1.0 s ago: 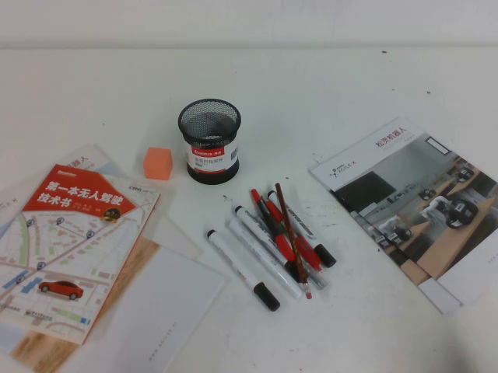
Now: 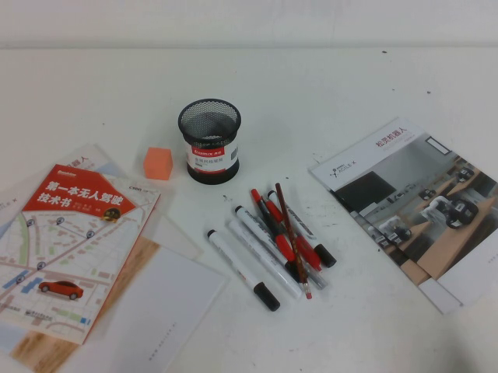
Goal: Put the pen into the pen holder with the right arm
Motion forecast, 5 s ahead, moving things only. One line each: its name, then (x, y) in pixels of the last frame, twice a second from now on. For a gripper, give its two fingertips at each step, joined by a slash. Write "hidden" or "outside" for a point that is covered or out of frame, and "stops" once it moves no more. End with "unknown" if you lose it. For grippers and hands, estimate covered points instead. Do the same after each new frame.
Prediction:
dark red pencil: (293, 241) (293, 241) (293, 241) (293, 241) (293, 241) (293, 241) (293, 241) (293, 241) (294, 235) (295, 228) (286, 194)
printed white marker with black cap: (269, 244) (269, 244) (269, 244) (269, 244) (269, 244) (269, 244) (269, 244) (269, 244) (266, 246) (261, 249) (258, 251)
red gel pen: (293, 234) (293, 234) (293, 234) (293, 234) (293, 234) (293, 234) (293, 234) (293, 234) (289, 235) (286, 236) (282, 236)
white pen with clear cap: (265, 258) (265, 258) (265, 258) (265, 258) (265, 258) (265, 258) (265, 258) (265, 258) (261, 261) (258, 264) (254, 267)
gray pen: (290, 249) (290, 249) (290, 249) (290, 249) (290, 249) (290, 249) (290, 249) (290, 249) (285, 252) (278, 256) (273, 259)
robot's right gripper: outside outside outside outside (467, 239)/(467, 239) (421, 251)/(421, 251) (332, 236)/(333, 236) (278, 227)/(299, 220) (279, 218)/(297, 212) (284, 223)/(297, 219) (273, 175)/(277, 174)

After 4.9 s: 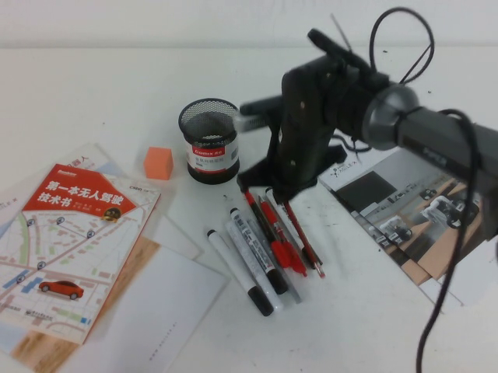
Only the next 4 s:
dark red pencil: (296, 222) (261, 139) (242, 120) (224, 102) (193, 118) (189, 127) stops
robot's right gripper: (280, 198)/(283, 196) (229, 33)/(232, 33) (207, 20)/(210, 19) (211, 61)/(238, 56) outside (389, 108)/(389, 108) outside outside outside

